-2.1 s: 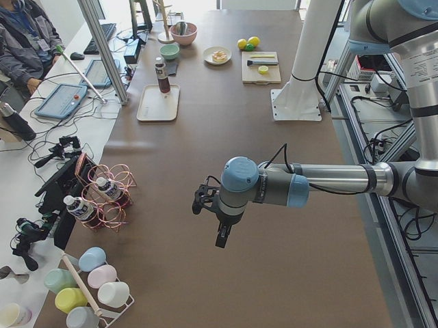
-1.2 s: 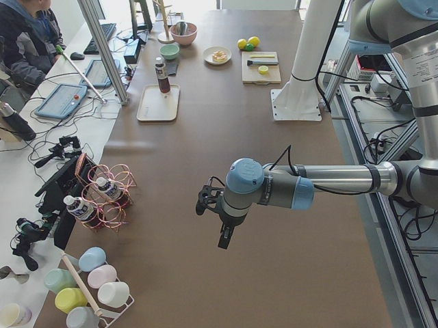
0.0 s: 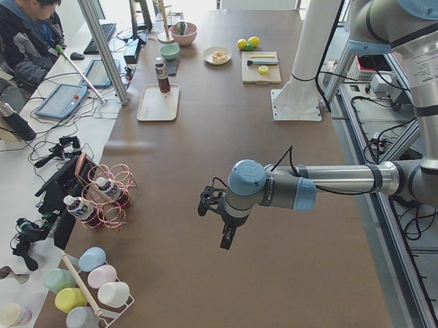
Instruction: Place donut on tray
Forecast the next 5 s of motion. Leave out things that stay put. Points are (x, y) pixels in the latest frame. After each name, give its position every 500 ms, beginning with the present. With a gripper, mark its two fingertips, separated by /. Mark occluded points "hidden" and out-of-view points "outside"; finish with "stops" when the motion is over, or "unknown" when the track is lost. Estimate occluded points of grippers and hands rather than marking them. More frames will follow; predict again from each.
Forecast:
cream round plate: (217, 55) (217, 55) (217, 55) (217, 55) (217, 55) (217, 55) (215, 56) (213, 56) (212, 58) (213, 65) (213, 70)
left gripper: (224, 249)/(226, 246) (225, 250)/(226, 247) (225, 251)/(226, 247) (225, 252)/(227, 248) (226, 252)/(227, 249) (225, 248)/(227, 245) (220, 223)/(221, 220) (214, 198)/(215, 195) (211, 170)/(213, 168) (219, 136)/(220, 133) (224, 111)/(224, 108)
right gripper: outside outside outside (218, 46)/(218, 44) (218, 49)/(218, 47) (218, 51)/(218, 49) (217, 50)/(217, 48) (217, 50)/(217, 48) (217, 50)/(217, 48) (219, 56)/(219, 54) (223, 61)/(223, 59)

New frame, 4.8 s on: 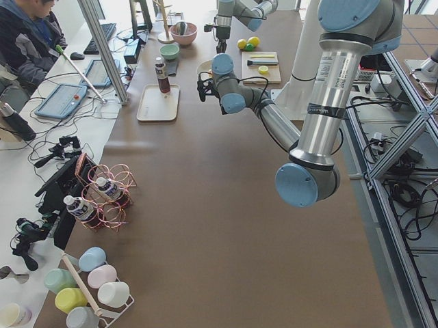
cream round plate: (213, 70) hidden hidden (225, 82) (225, 82) (225, 81) (214, 85) (197, 91) (181, 96) (166, 101) (156, 105)
golden twisted donut: hidden hidden hidden hidden hidden hidden hidden hidden (184, 98) (169, 103) (159, 106)
left gripper: (224, 114)/(224, 111) (223, 106)/(224, 103) (225, 102)/(225, 99) (227, 100)/(227, 97) (228, 98)/(228, 95) (228, 96)/(228, 93) (219, 98)/(219, 96) (205, 103)/(205, 100) (191, 108)/(191, 105) (177, 113)/(177, 110) (169, 118)/(169, 115)
right gripper: (220, 59)/(220, 57) (228, 65)/(228, 63) (232, 68)/(232, 66) (233, 71)/(233, 69) (232, 70)/(232, 68) (231, 69)/(231, 66) (227, 65)/(229, 61) (222, 58)/(226, 54) (218, 50)/(223, 46) (217, 38)/(219, 35) (215, 30)/(216, 28)

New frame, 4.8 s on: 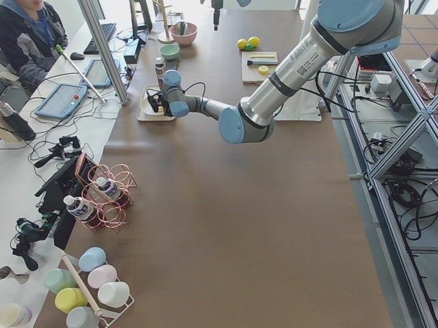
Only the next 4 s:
left gripper: (168, 116)/(168, 113) (170, 120)/(170, 117) (172, 125)/(172, 121) (175, 146)/(175, 142) (178, 179)/(180, 175) (182, 212)/(184, 208) (184, 222)/(186, 219) stops

